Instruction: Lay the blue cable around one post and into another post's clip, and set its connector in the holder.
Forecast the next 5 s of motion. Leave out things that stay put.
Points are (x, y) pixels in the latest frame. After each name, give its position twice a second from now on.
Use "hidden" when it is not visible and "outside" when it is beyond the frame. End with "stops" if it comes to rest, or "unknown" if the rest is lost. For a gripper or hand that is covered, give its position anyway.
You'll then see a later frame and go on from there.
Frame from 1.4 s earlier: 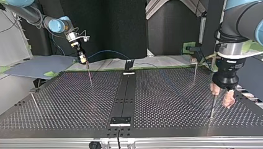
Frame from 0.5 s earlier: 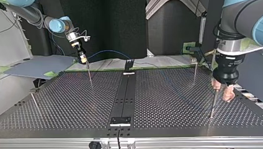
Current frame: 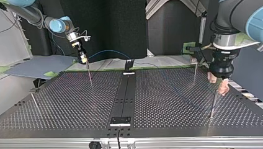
robot's left gripper: (218, 80) (215, 77) (215, 74) (224, 71) (226, 71) (226, 71) (226, 71) (226, 71) (218, 72) (189, 66) (172, 57)

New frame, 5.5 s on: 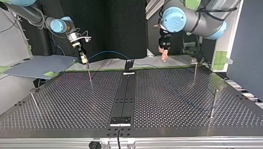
robot's left gripper: (163, 51) (155, 44) (142, 38) (127, 29) (111, 22) (108, 28) (114, 40) (113, 47) (115, 50) (116, 46) (114, 46)
robot's right gripper: (85, 60) (85, 61) (85, 61) (85, 61) (85, 60) (85, 60) (85, 60) (84, 60) (81, 61) stops

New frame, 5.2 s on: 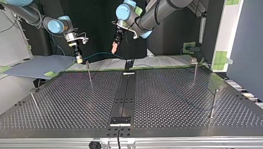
robot's left gripper: (115, 46) (116, 47) (116, 48) (114, 46) (113, 48) (112, 46) (109, 49) (108, 54) (108, 55) (106, 55) (105, 56)
robot's right gripper: (80, 60) (81, 60) (81, 60) (81, 60) (82, 60) (82, 60) (82, 60) (82, 60) (82, 60) (79, 60) (74, 62)

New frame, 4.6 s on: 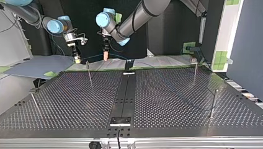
blue cable: (162, 76) (160, 77) (158, 77) (156, 77) (155, 77) stops
robot's left gripper: (106, 55) (104, 56) (104, 58) (104, 59) (103, 59) (104, 59) (103, 57) (104, 58) (106, 60) stops
robot's right gripper: (78, 61) (73, 63) (68, 64) (64, 65) (64, 63) (58, 62) (58, 62) (60, 61) stops

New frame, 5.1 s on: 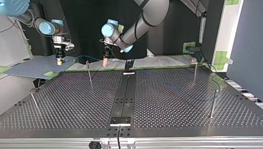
robot's left gripper: (105, 61) (106, 64) (107, 65) (108, 65) (109, 66) (107, 66) (106, 63) (106, 63) (107, 60) (107, 57) (106, 57)
robot's right gripper: (61, 62) (61, 62) (60, 63) (59, 64) (57, 66) (57, 66) (58, 66) stops

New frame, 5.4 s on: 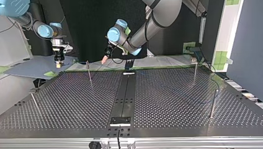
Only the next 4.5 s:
robot's left gripper: (106, 58) (109, 59) (112, 61) (114, 62) (110, 61) (104, 61) stops

